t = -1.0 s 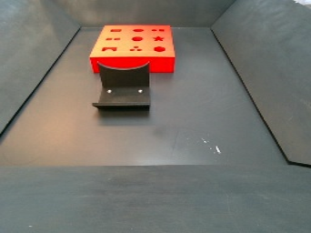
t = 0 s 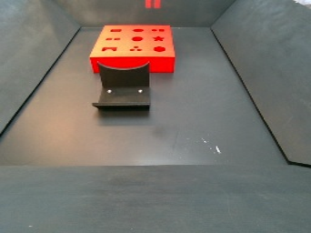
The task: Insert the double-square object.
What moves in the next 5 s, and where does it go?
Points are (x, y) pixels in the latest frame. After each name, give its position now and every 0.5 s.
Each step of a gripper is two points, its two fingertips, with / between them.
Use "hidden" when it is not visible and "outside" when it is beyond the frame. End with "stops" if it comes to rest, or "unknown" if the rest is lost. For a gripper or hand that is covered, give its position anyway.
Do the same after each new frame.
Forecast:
red double-square peg: (153, 1) (143, 2) (132, 3) (126, 7) (122, 9) (116, 11) (109, 16) (108, 22) (111, 28) (113, 34) (115, 38)
robot gripper: outside outside outside outside outside outside (98, 3)/(117, 3) (97, 8)/(115, 8) (100, 15)/(117, 15) (103, 23)/(120, 22) (104, 27)/(121, 27)

